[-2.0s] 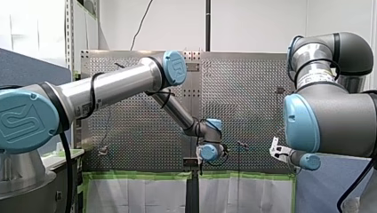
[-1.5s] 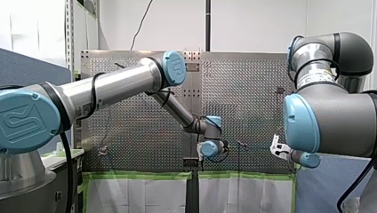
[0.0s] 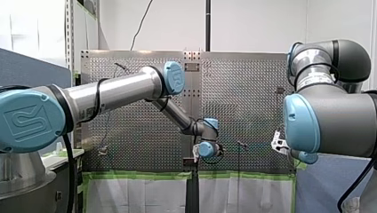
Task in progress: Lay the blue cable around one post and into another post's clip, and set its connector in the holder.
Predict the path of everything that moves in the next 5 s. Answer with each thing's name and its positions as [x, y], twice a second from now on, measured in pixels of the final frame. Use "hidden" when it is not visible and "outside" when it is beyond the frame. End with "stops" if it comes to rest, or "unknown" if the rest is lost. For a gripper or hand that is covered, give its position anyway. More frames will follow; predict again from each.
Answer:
robot's left gripper: [220, 150] [217, 149] [217, 150] [225, 144] [236, 144] [236, 146] [238, 146] [237, 146] stops

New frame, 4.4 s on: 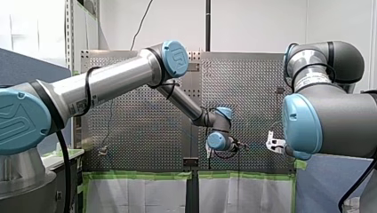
robot's left gripper: [236, 146] [236, 147] [234, 149] [234, 149] [230, 147] [225, 134] [220, 121] [217, 110] [209, 100] [202, 95] [196, 90]

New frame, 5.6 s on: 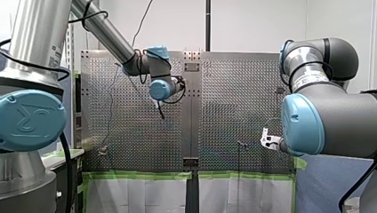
blue cable with connector: [172, 119] [172, 119] [172, 119] [172, 119] [172, 119] [173, 116] [175, 111] [176, 108] stops
robot's left gripper: [181, 82] [169, 83] [154, 95] [147, 110] [139, 123] [130, 134] stops
robot's right gripper: [268, 140] [267, 140] [266, 140] [265, 138] [260, 128] [263, 121] [264, 110] [266, 94] [270, 94] [275, 90] [280, 91]

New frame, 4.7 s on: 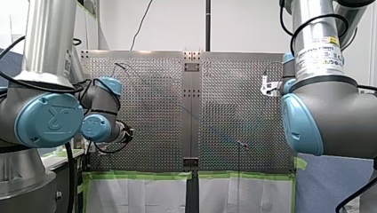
robot's right gripper: [277, 91] [282, 91] stops

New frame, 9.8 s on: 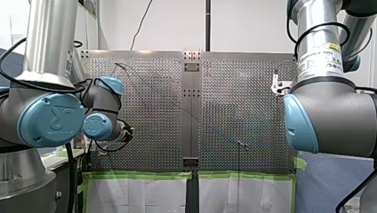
robot's left gripper: [129, 134] [129, 134] [129, 134] [128, 134] [128, 135] [127, 135] [127, 135] [127, 135] [127, 135] [136, 123] [138, 119]
robot's right gripper: [280, 90] [279, 90] [277, 90] [276, 91] [274, 93] [273, 94] [275, 96] [274, 93] [270, 94] [257, 100] [245, 104]

